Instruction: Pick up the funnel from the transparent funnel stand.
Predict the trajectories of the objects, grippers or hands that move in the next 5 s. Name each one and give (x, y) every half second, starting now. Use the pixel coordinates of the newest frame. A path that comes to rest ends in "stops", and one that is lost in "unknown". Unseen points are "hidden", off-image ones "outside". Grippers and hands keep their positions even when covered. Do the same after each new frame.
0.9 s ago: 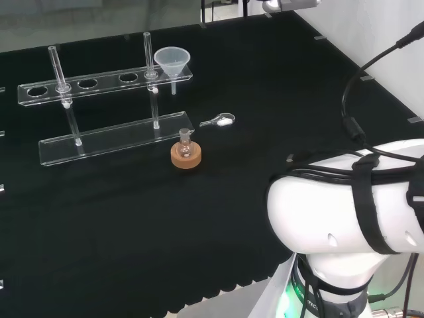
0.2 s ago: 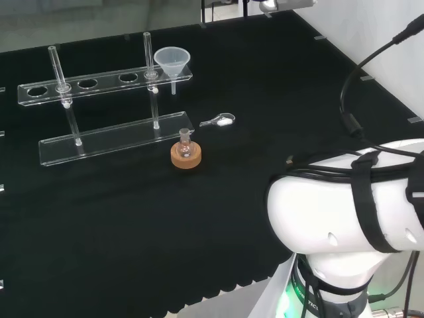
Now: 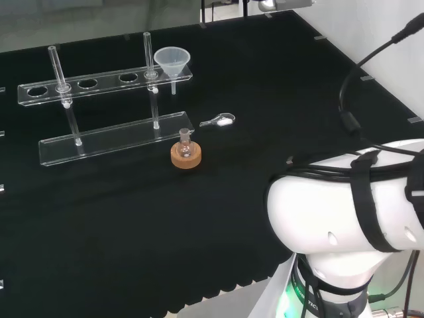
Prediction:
robot's hand: outside outside outside outside (175, 5) (155, 24) (155, 48) (160, 57) (158, 59) (163, 61) (160, 63)

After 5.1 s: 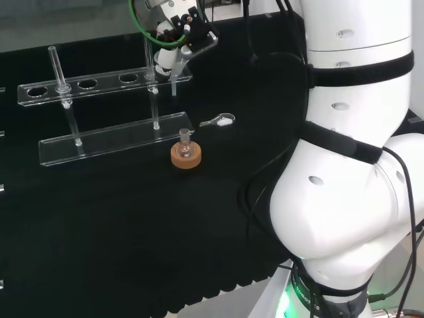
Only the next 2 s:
translucent plastic funnel: (172, 66) (174, 65) (174, 68) (173, 58) (170, 43)
robot's hand: (161, 66) (168, 66) (171, 69) (174, 63) (179, 48)

